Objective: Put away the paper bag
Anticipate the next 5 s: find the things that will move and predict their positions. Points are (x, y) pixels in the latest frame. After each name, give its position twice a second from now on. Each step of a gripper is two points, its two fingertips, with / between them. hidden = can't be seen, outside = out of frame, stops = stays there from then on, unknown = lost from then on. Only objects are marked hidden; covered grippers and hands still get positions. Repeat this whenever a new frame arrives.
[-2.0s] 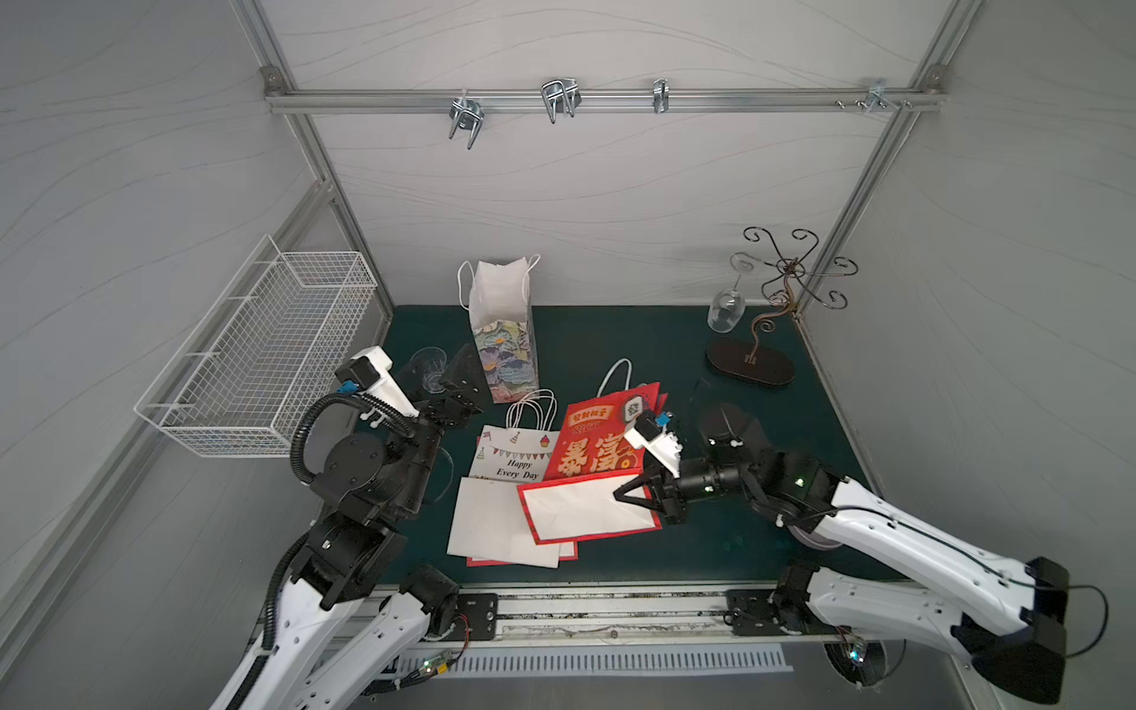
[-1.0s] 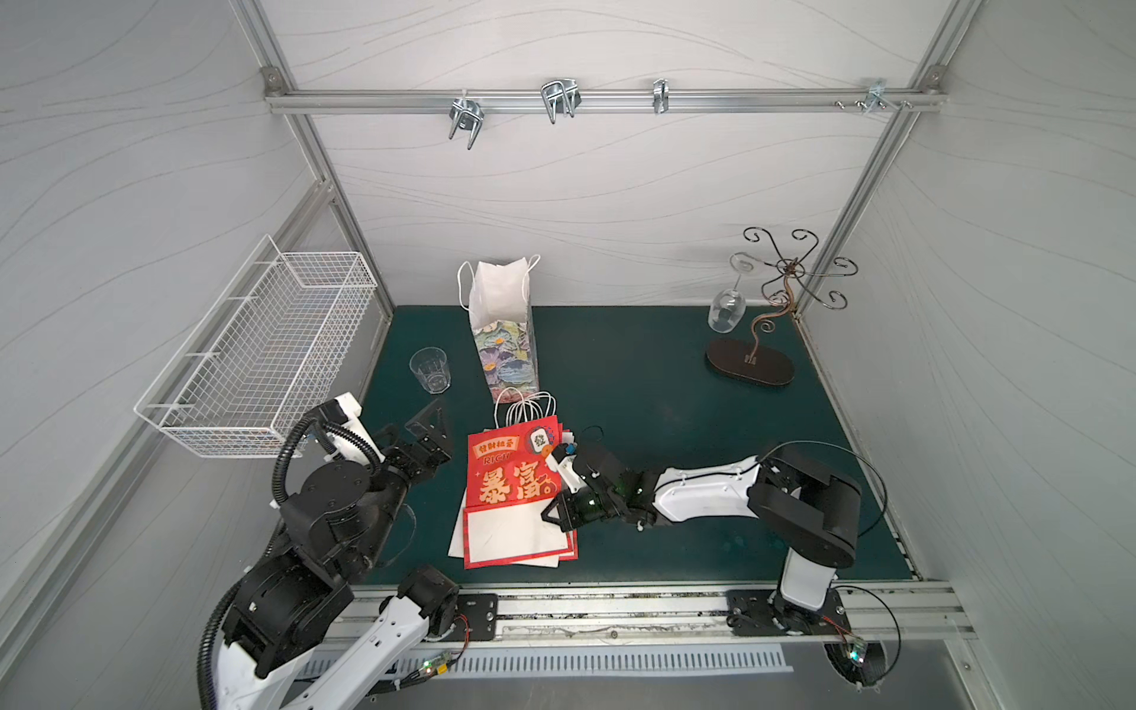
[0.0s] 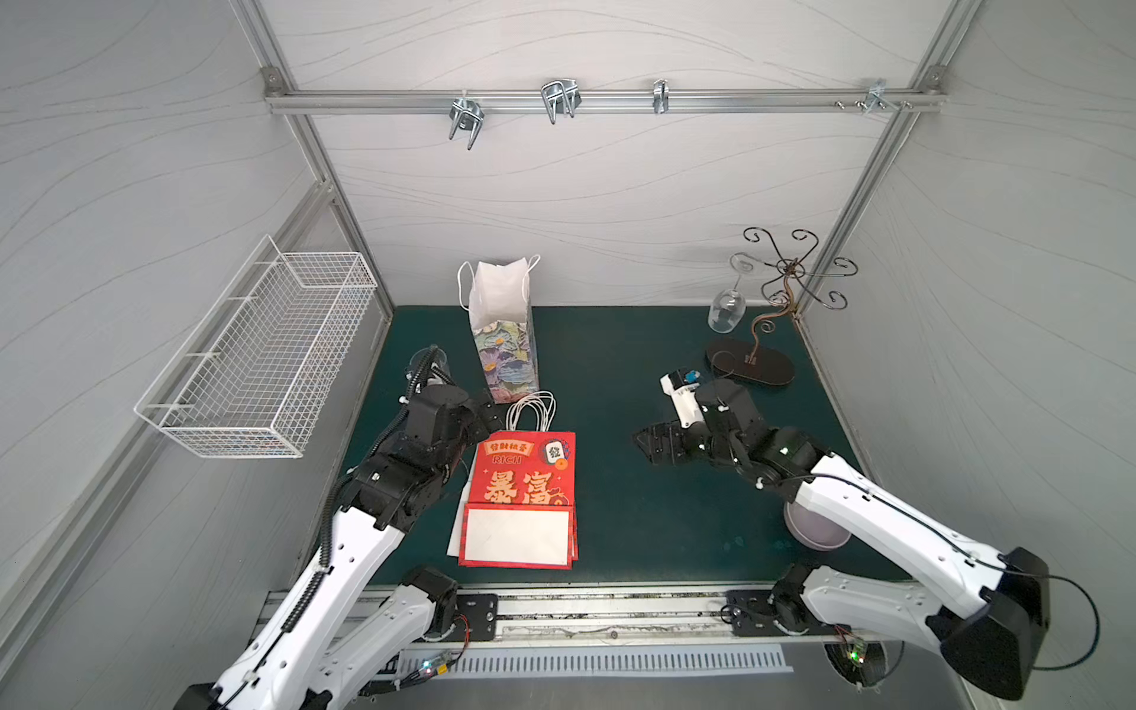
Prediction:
floral paper bag: (504, 330) (504, 330) (504, 330) (504, 330) (504, 330) (508, 324) (526, 311) (574, 292) (619, 332) (643, 395) (652, 436)
robot's left gripper: (442, 417)/(489, 396) (435, 391)/(477, 366) (440, 339)/(482, 317) (450, 315)/(482, 303) (464, 309)/(478, 304) (474, 303)/(474, 303) (497, 286)/(497, 286) (546, 264)/(546, 264) (583, 305)/(583, 305) (610, 360)/(610, 360) (624, 389)/(624, 389)
robot's right gripper: (633, 436)/(668, 426) (667, 399)/(703, 403) (652, 383)/(687, 380) (650, 382)/(684, 378) (650, 382)/(683, 378) (656, 379)/(689, 375) (669, 378)/(703, 374) (711, 373)/(749, 372) (713, 408)/(749, 386) (711, 437)/(741, 404) (701, 475)/(716, 433)

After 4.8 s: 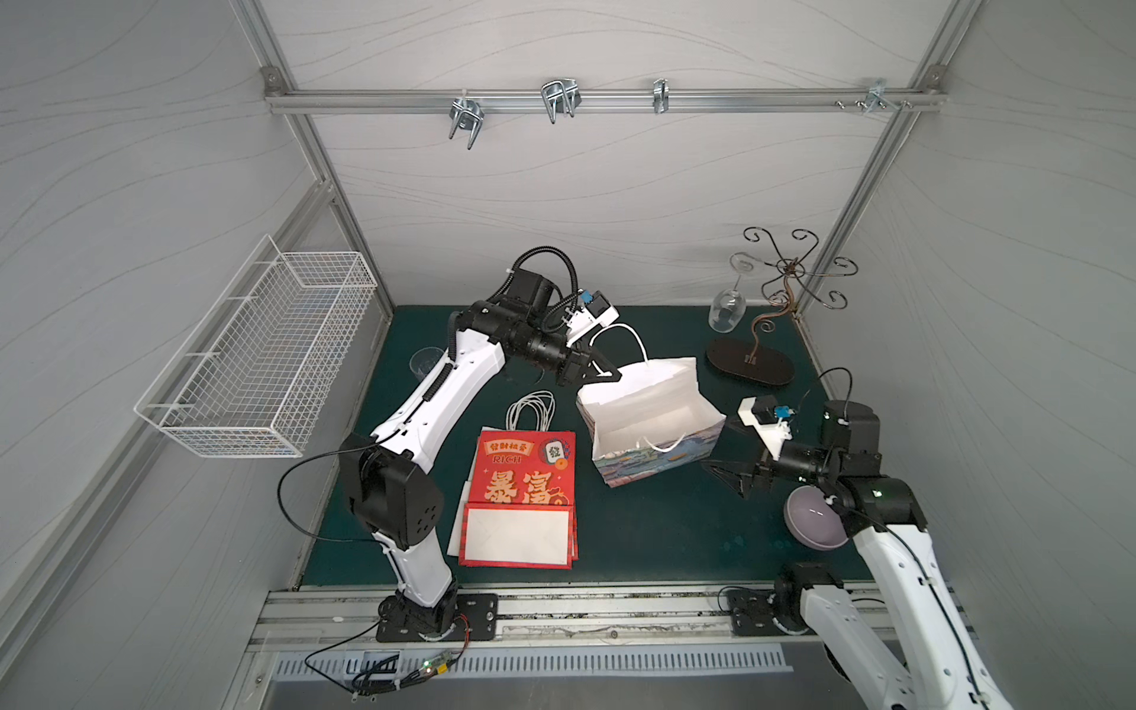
floral paper bag: (650, 421) (655, 458) (655, 458) (655, 458) (656, 458) (661, 458) (665, 458) (661, 457) (662, 460) (660, 458) (651, 442)
robot's left gripper: (621, 378)/(621, 378) (628, 392)/(630, 399) (615, 361)/(627, 387) (545, 386)/(570, 395) (565, 466)/(573, 466) (601, 471)/(601, 471) (607, 457)/(609, 458) (590, 469)/(600, 495) (612, 453)/(616, 466) (616, 454)/(616, 454) (598, 425)/(598, 425)
robot's right gripper: (704, 462)/(722, 421) (696, 482)/(706, 440) (694, 483)/(704, 441) (695, 486)/(706, 443) (696, 488)/(708, 445) (696, 491)/(708, 447) (696, 492)/(709, 449) (696, 489)/(709, 448) (694, 486)/(705, 449) (696, 485)/(709, 451) (698, 484)/(716, 449)

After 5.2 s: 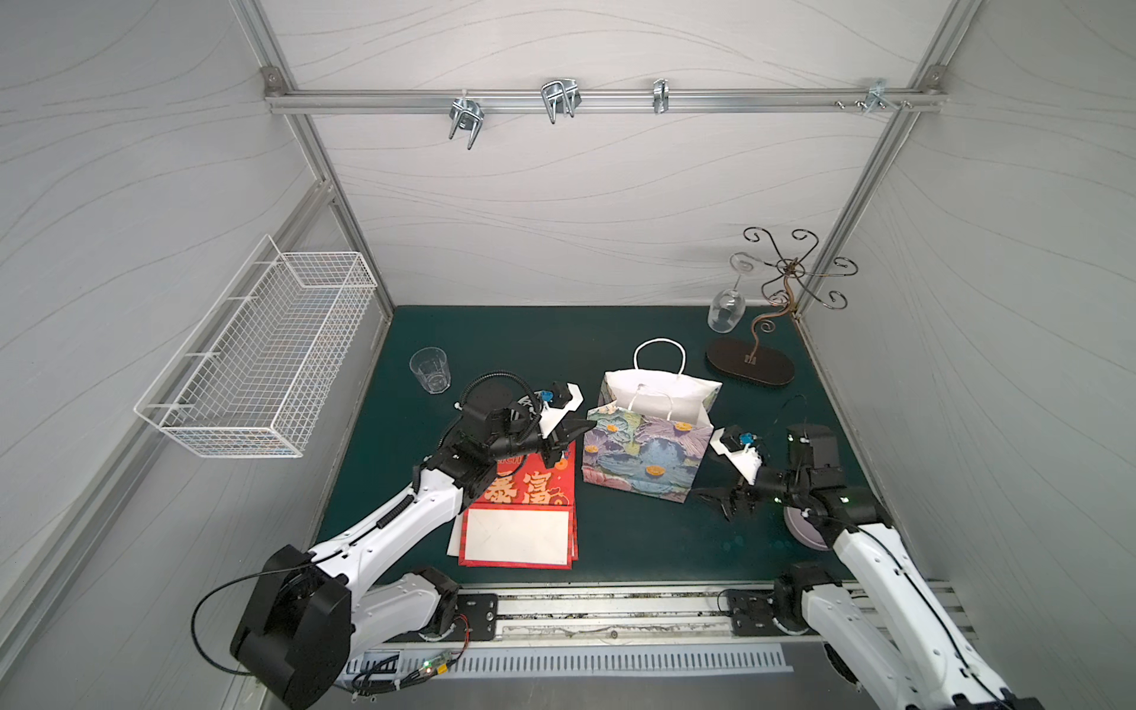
robot's right gripper: (692, 492)/(708, 457) (682, 488)/(697, 451) (715, 449)/(730, 444) (729, 455)/(735, 461) (688, 461)/(695, 468) (688, 447)/(700, 460) (709, 423)/(736, 418) (716, 471)/(748, 439) (695, 456)/(720, 421) (680, 452)/(695, 416) (678, 442)/(686, 418)

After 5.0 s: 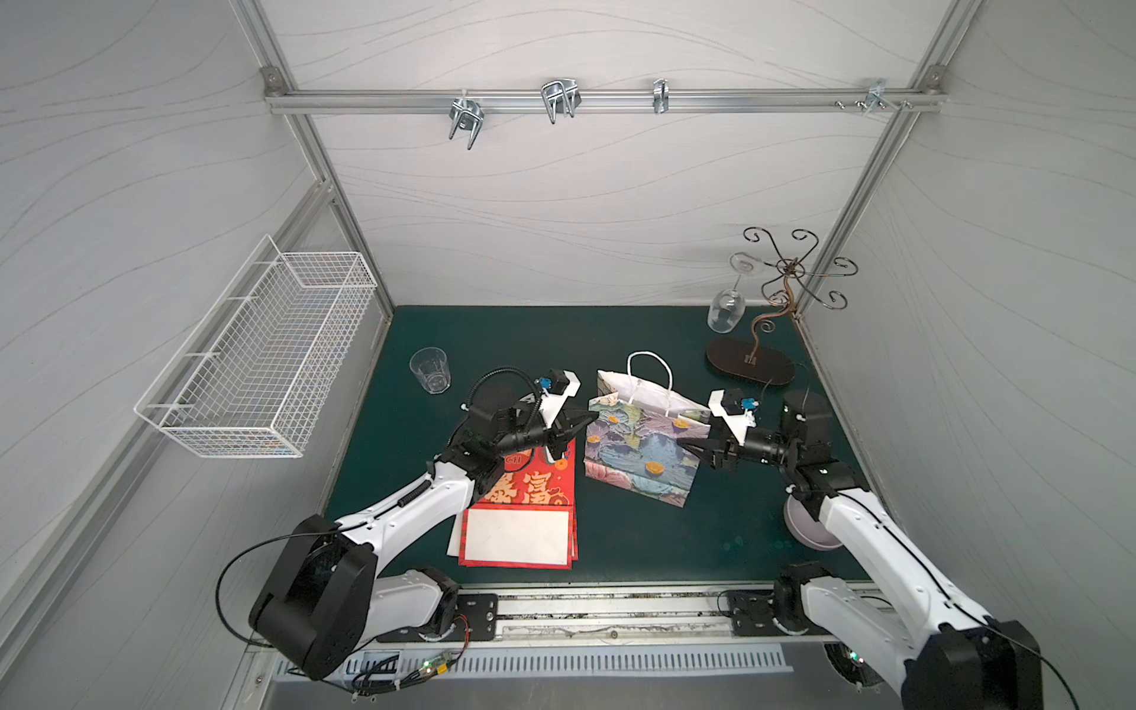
floral paper bag: (646, 438) (646, 437) (648, 438) (661, 426) (669, 423) (669, 426) (667, 433) (666, 439) (665, 444) (663, 450) (661, 453)
robot's left gripper: (599, 415)/(599, 415) (598, 411)/(598, 411) (596, 408)/(597, 409) (583, 406)/(595, 427) (597, 445)/(602, 467) (612, 455)/(615, 470) (611, 432)/(611, 432) (613, 408)/(614, 411) (604, 385)/(610, 404) (607, 375)/(615, 415) (616, 399)/(616, 399)
robot's right gripper: (678, 440)/(686, 416) (673, 425)/(678, 411) (676, 418)/(676, 416) (699, 403)/(699, 402) (710, 401)/(710, 400) (710, 391)/(710, 390) (707, 406)/(707, 405) (704, 417)/(704, 416) (704, 420)/(704, 419) (701, 423)/(701, 422) (700, 427)/(699, 412)

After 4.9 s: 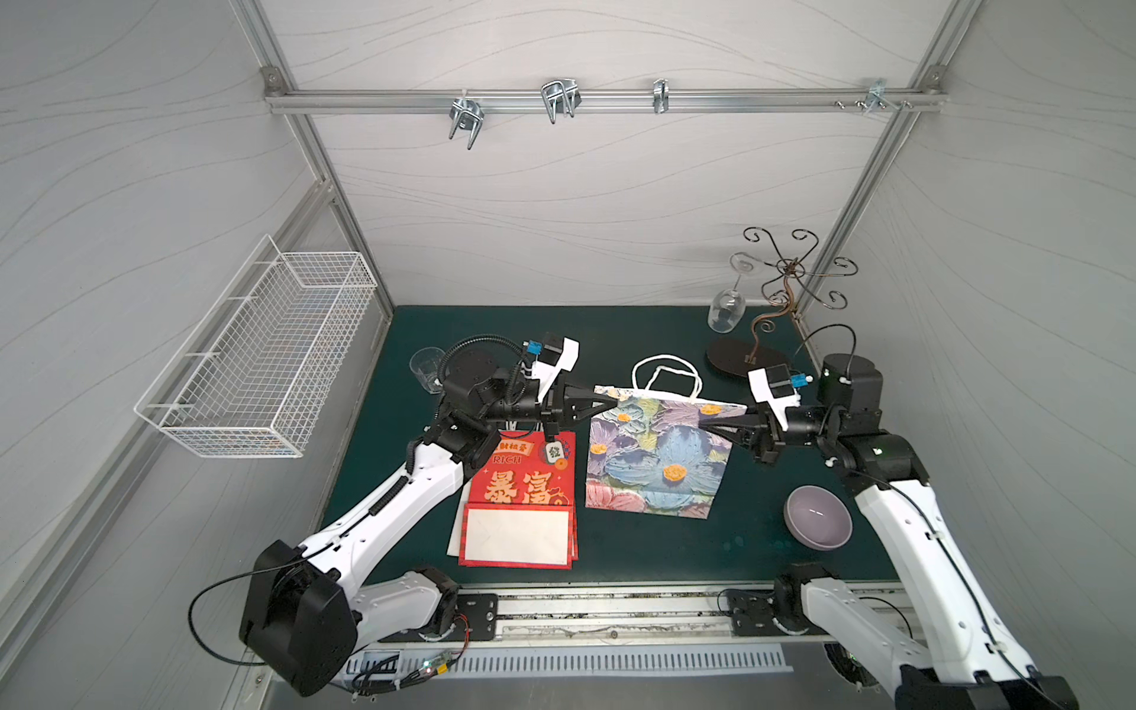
floral paper bag: (660, 453) (664, 451) (662, 440) (660, 437) (660, 433) stops
robot's left gripper: (616, 400)/(616, 400) (615, 395)/(615, 395) (616, 395)/(616, 395) (615, 403)/(616, 408) (613, 407)/(614, 422) (611, 421)/(612, 433) (607, 438)/(607, 438) (606, 445)/(606, 447) (607, 427)/(609, 443) (613, 420)/(613, 420) (613, 418)/(613, 418)
robot's right gripper: (700, 423)/(699, 418) (701, 414)/(701, 413) (701, 406)/(701, 405) (701, 396)/(701, 395) (701, 390)/(701, 389) (701, 385)/(701, 384) stops

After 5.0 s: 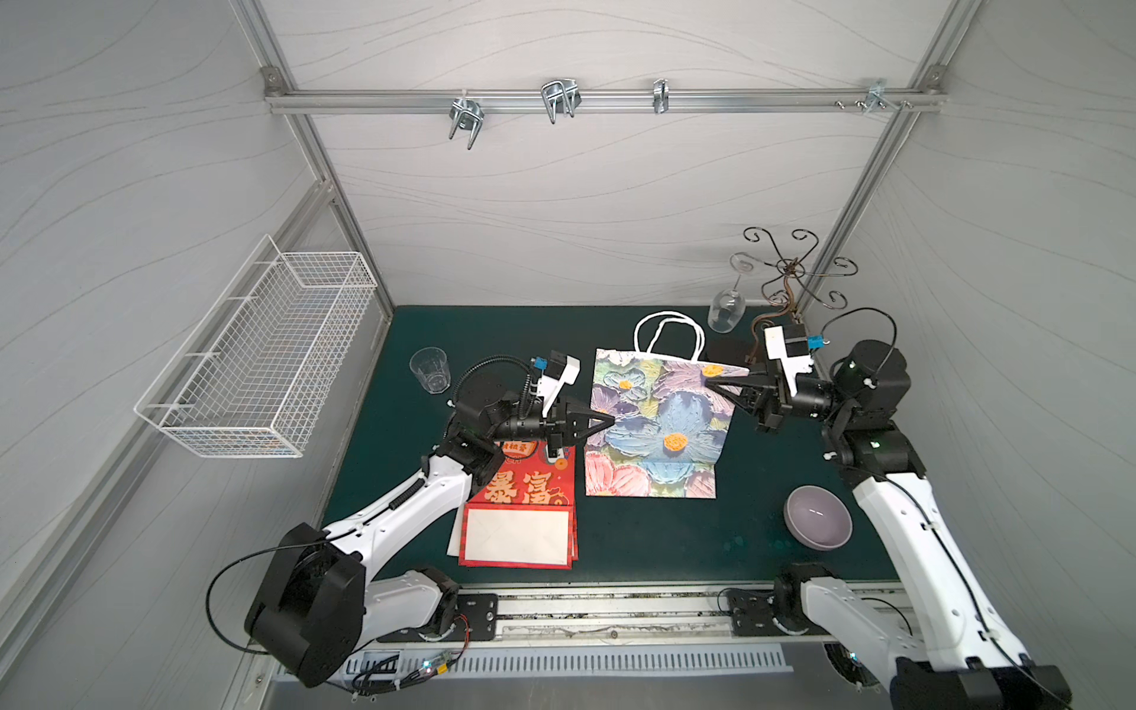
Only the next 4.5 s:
floral paper bag: (660, 424) (664, 406) (665, 396) (666, 390) (664, 387) (649, 366) (643, 359) (667, 383) stops
robot's left gripper: (613, 418)/(613, 418) (614, 405)/(614, 405) (613, 400)/(613, 400) (612, 392)/(612, 392) (610, 391)/(610, 391) (607, 381)/(607, 381) (600, 371)/(600, 371) (622, 399)/(622, 399) (623, 397)/(623, 397) (596, 355)/(608, 371)
robot's right gripper: (707, 380)/(707, 379) (702, 398)/(702, 386) (703, 413)/(703, 390) (703, 408)/(703, 406) (701, 419)/(701, 401) (705, 418)/(712, 384) (705, 442)/(730, 410) (702, 445)/(707, 406) (703, 433)/(702, 422) (703, 425)/(703, 424)

